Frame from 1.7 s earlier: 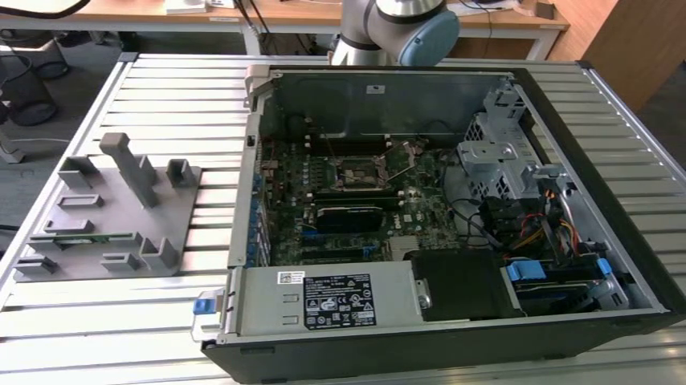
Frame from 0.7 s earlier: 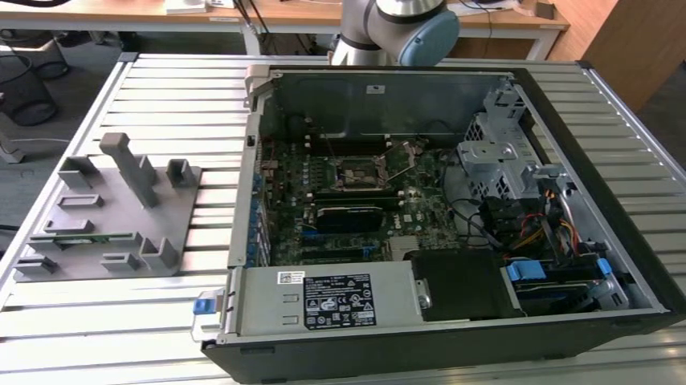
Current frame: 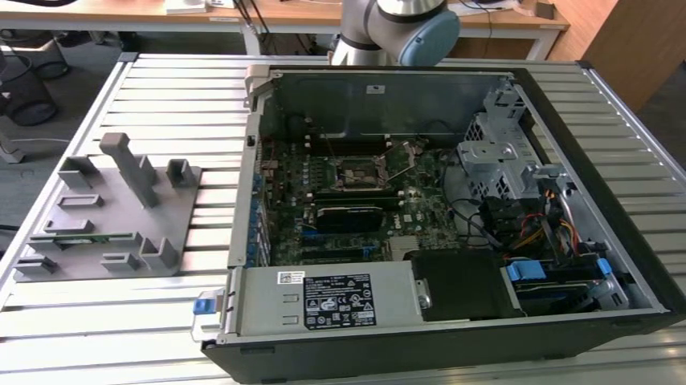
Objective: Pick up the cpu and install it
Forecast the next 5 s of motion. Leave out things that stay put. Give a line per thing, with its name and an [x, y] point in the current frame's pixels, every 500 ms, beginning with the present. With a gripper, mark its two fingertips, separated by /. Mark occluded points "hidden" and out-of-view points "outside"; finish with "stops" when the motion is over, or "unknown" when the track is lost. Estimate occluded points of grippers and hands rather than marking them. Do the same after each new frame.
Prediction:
square silver CPU: hidden hidden [4, 108] [17, 108] [32, 108] [47, 108] [61, 108] [75, 108] [89, 108] [103, 108] [117, 108]
gripper: [2, 118]/outside [11, 118]/outside [27, 118]/outside [48, 117]/[3, 117] [64, 117]/[21, 117] [80, 117]/[36, 117] [94, 117]/[50, 117] [106, 117]/[63, 117] [118, 117]/[75, 117] [129, 117]/[87, 117] [141, 116]/[99, 116]

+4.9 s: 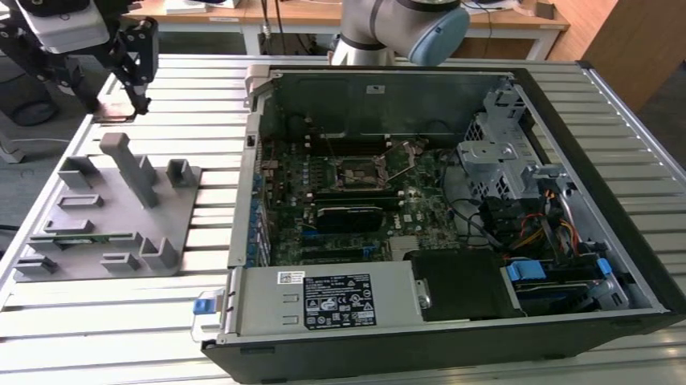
square silver CPU: [115, 108] [127, 108] [140, 108] [153, 108] [166, 108] [179, 108] [192, 108] [204, 108] [217, 108] [230, 108] [242, 107]
gripper: [139, 116]/[97, 117] [151, 116]/[109, 116] [163, 116]/[122, 116] [176, 116]/[135, 116] [189, 116]/[148, 116] [201, 116]/[160, 116] [213, 116]/[172, 116] [225, 116]/[185, 116] [237, 115]/[197, 116] [249, 115]/[210, 115] [262, 115]/[223, 115]

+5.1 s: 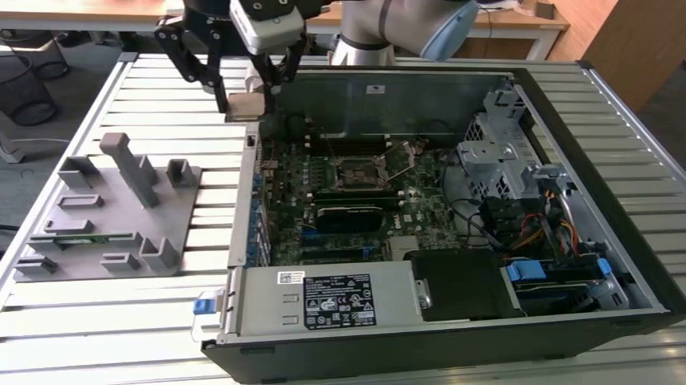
square silver CPU: [245, 107] [260, 107] [273, 107] [285, 107] [297, 107] [307, 107] [318, 107] [330, 107] [337, 106] [344, 105] [348, 105]
gripper: [265, 115]/[226, 115] [278, 115]/[239, 115] [292, 115]/[253, 115] [303, 115]/[265, 115] [314, 115]/[277, 115] [324, 115]/[286, 115] [334, 114]/[297, 114] [346, 114]/[309, 114] [356, 114]/[320, 114] [362, 112]/[326, 112] [364, 112]/[328, 112]

